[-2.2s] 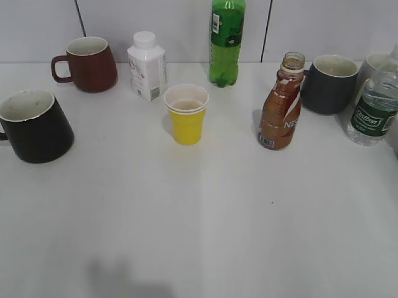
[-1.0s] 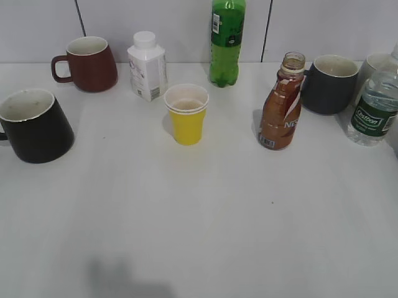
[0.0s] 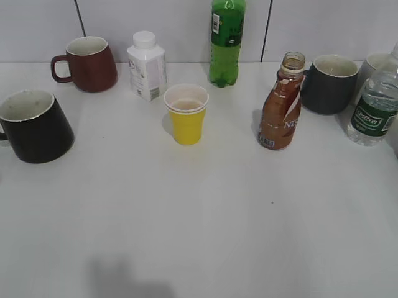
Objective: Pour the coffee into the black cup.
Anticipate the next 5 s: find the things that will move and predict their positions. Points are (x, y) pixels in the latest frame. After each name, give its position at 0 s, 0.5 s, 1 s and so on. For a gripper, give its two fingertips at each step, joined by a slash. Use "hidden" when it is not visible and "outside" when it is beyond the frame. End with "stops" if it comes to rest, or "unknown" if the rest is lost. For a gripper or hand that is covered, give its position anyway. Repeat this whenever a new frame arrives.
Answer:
black mug with white interior: (35, 127) (35, 127) (35, 127) (35, 127) (35, 127) (35, 127) (35, 127) (36, 126) (39, 123) (46, 118) (60, 121)
robot's left gripper: outside outside outside outside outside outside outside/(3, 122) outside/(9, 119) outside/(13, 113) (23, 102)/(26, 103) (38, 104)/(40, 104)

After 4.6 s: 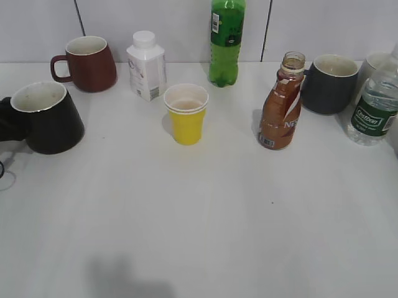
black mug with white interior: (47, 117) (63, 122) (124, 118) (135, 133) (133, 144) stops
robot's left gripper: (24, 102)/(27, 103) (48, 102)/(50, 103) (126, 90)/(128, 92) (142, 104)/(143, 105) (143, 113)/(144, 115) stops
robot's right gripper: outside outside outside outside outside outside (345, 89)/(382, 76) (295, 137)/(323, 126) (269, 136)/(298, 123) (257, 118)/(285, 109) (257, 118)/(280, 110)

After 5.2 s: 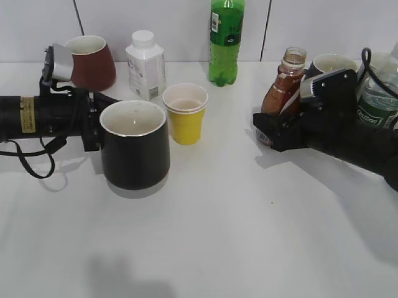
black mug with white interior: (134, 145) (180, 138) (205, 134) (231, 129) (245, 131) (244, 138) (243, 143) (242, 146) stops
brown Nescafe coffee bottle: (282, 100) (299, 53) (300, 51) (300, 49) (301, 49) (302, 51) (302, 52) (301, 53) (300, 53) stops
robot's left gripper: (145, 113)/(146, 114) (193, 100)/(193, 102) (247, 82)/(248, 84) (251, 85)/(252, 88) (253, 85)/(254, 88) (257, 94)/(258, 96) (257, 97)/(258, 99) (255, 104)/(256, 106) stops
robot's right gripper: (256, 117)/(279, 108) (273, 77)/(299, 53) (285, 68)/(308, 31) (288, 69)/(301, 26) (288, 60)/(298, 16) (289, 60)/(297, 16) (289, 60)/(296, 16) (290, 59)/(296, 16) (290, 57)/(295, 14) (289, 54)/(294, 11) (289, 54)/(293, 11)

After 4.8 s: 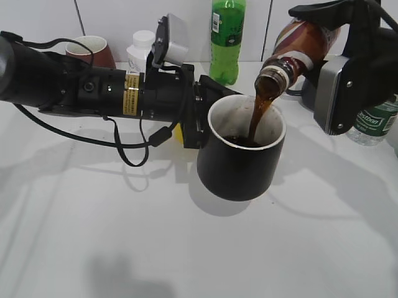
black mug with white interior: (241, 148) (241, 148) (241, 148) (241, 148) (241, 149) (241, 149) (241, 149) (243, 141) (221, 113) (144, 94) (77, 79)
brown Nescafe coffee bottle: (299, 52) (299, 50) (298, 49) (298, 48) (298, 46) (297, 45) (297, 43) (295, 38) (303, 17) (305, 15) (307, 14)
robot's left gripper: (254, 105)/(254, 108) (254, 105)/(254, 108) (254, 105)/(254, 108) (254, 105)/(254, 108) (254, 106)/(254, 108) (254, 106)/(254, 108) (254, 106)/(254, 108) (254, 99)/(255, 101) (232, 75)/(233, 77) (139, 34)/(140, 36) (69, 51)/(70, 52)
robot's right gripper: (289, 54)/(293, 11) (288, 51)/(292, 7) (287, 48)/(292, 4) (288, 46)/(292, 3) (289, 44)/(293, 1) (290, 40)/outside (290, 37)/outside (279, 46)/outside (269, 42)/(297, 9) (272, 34)/(301, 13) (280, 23)/(311, 6)

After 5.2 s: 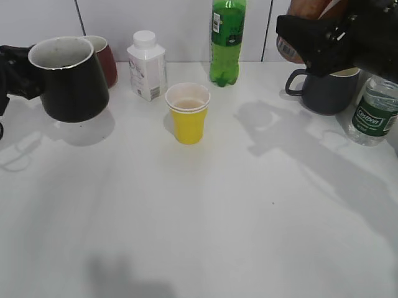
black mug with white interior: (70, 79) (68, 96) (72, 101) (75, 101) stops
brown Nescafe coffee bottle: (307, 14) (307, 14) (307, 14) (306, 23) (305, 33) (288, 87) (284, 99) stops
robot's left gripper: (57, 51)/(59, 52) (47, 76)/(49, 76) (53, 82)/(55, 83) (50, 81)/(61, 84) (31, 98)/(44, 100) (22, 69)/(36, 73) (10, 41)/(24, 46) (37, 69)/(52, 76) (27, 114)/(58, 116) outside/(36, 111) outside
robot's right gripper: (280, 22)/(311, 6) (280, 22)/(311, 6) (280, 22)/(311, 6) (280, 22)/(311, 6) (275, 51)/(303, 41) (262, 113)/(286, 103) (258, 117)/(284, 106) (269, 131)/(300, 120) (296, 125)/(332, 113) (330, 95)/(371, 84) (390, 92)/outside

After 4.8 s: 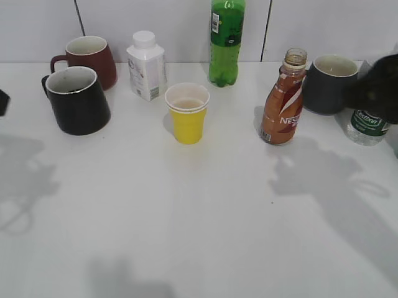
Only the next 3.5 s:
robot's left gripper: outside/(4, 103) outside outside stops
robot's right gripper: (347, 94)/(392, 84) outside outside stops

